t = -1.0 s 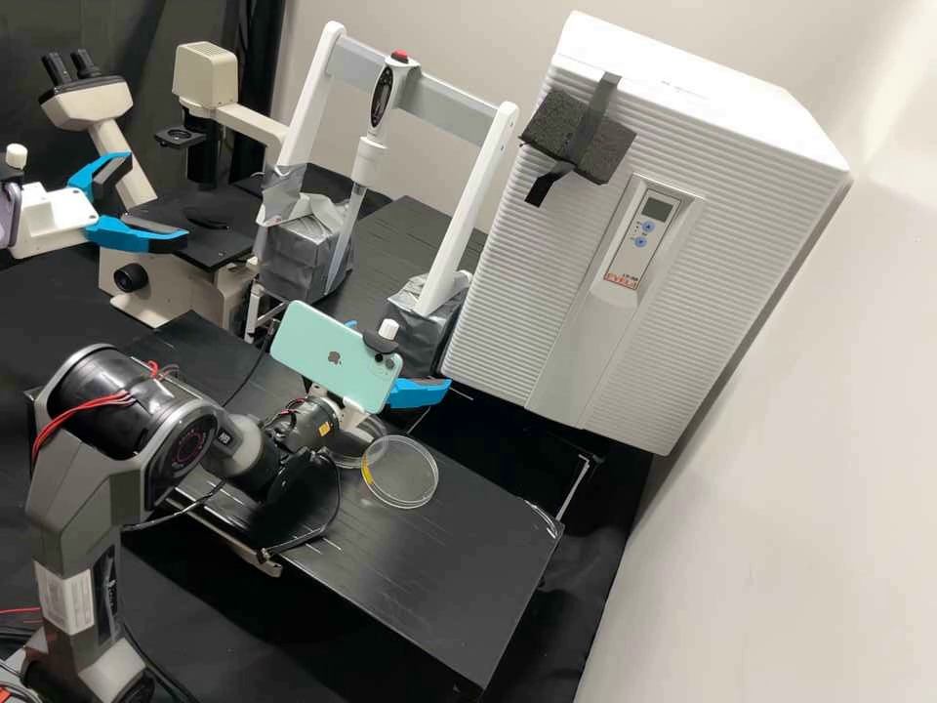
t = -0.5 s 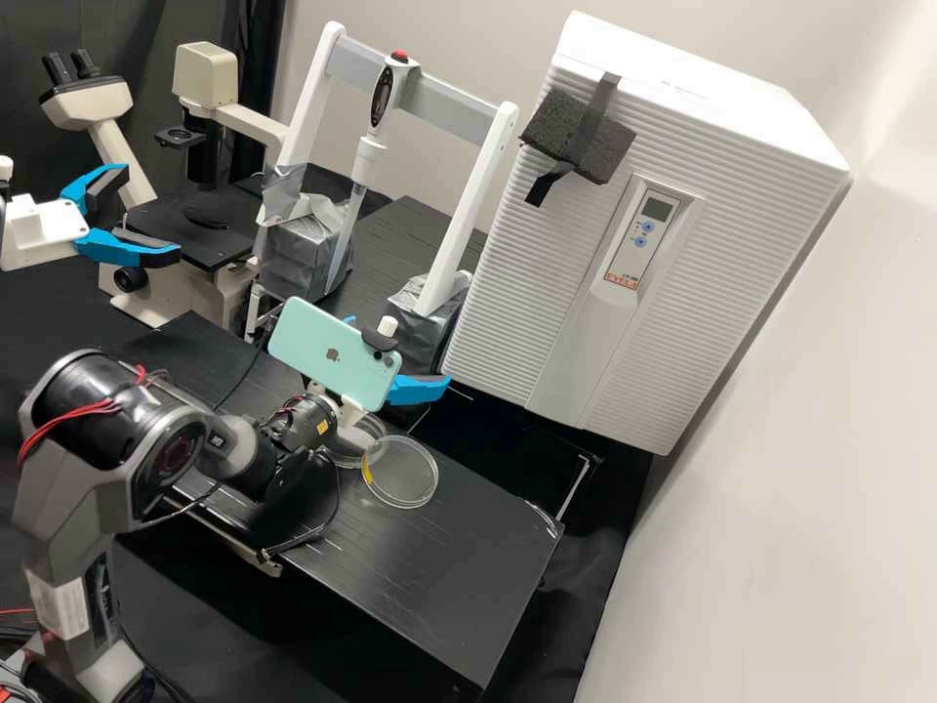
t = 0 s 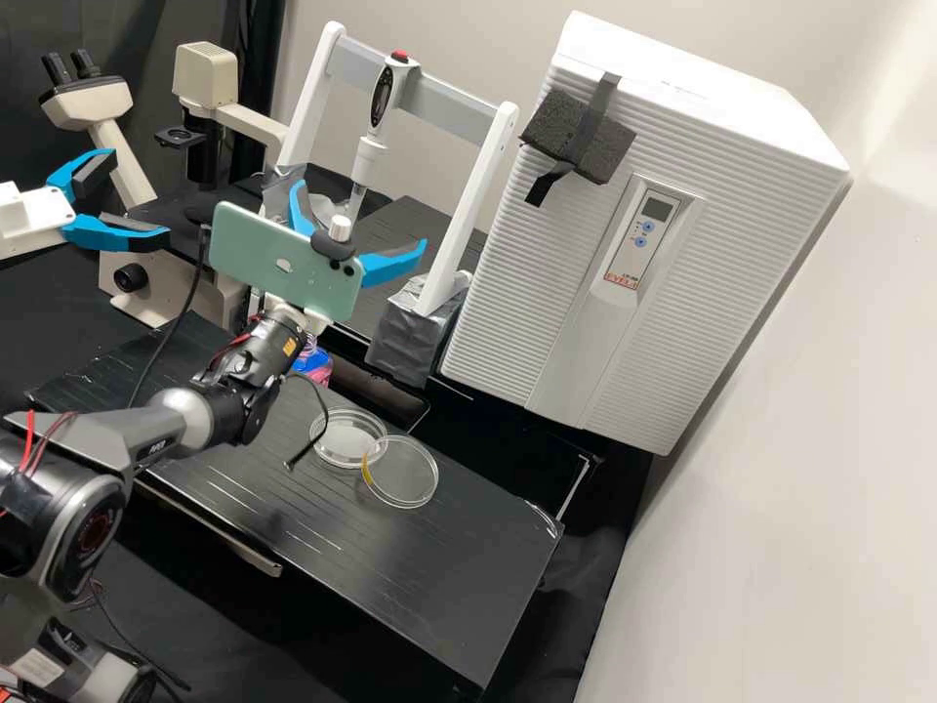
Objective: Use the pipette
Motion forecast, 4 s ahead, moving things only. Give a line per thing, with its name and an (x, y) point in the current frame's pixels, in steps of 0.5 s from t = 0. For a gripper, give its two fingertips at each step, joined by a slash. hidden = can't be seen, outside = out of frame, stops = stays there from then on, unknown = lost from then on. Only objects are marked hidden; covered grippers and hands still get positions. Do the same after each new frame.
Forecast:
robot's left gripper: (148, 235)/(100, 160) (142, 221)/(92, 151) stops
robot's right gripper: (421, 254)/(304, 195) (418, 184)/(302, 130) (393, 153)/(354, 135) (402, 154)/(363, 136) (403, 161)/(365, 144) (403, 162)/(365, 144) (399, 154)/(361, 137) (397, 154)/(359, 136) (395, 144)/(356, 125)

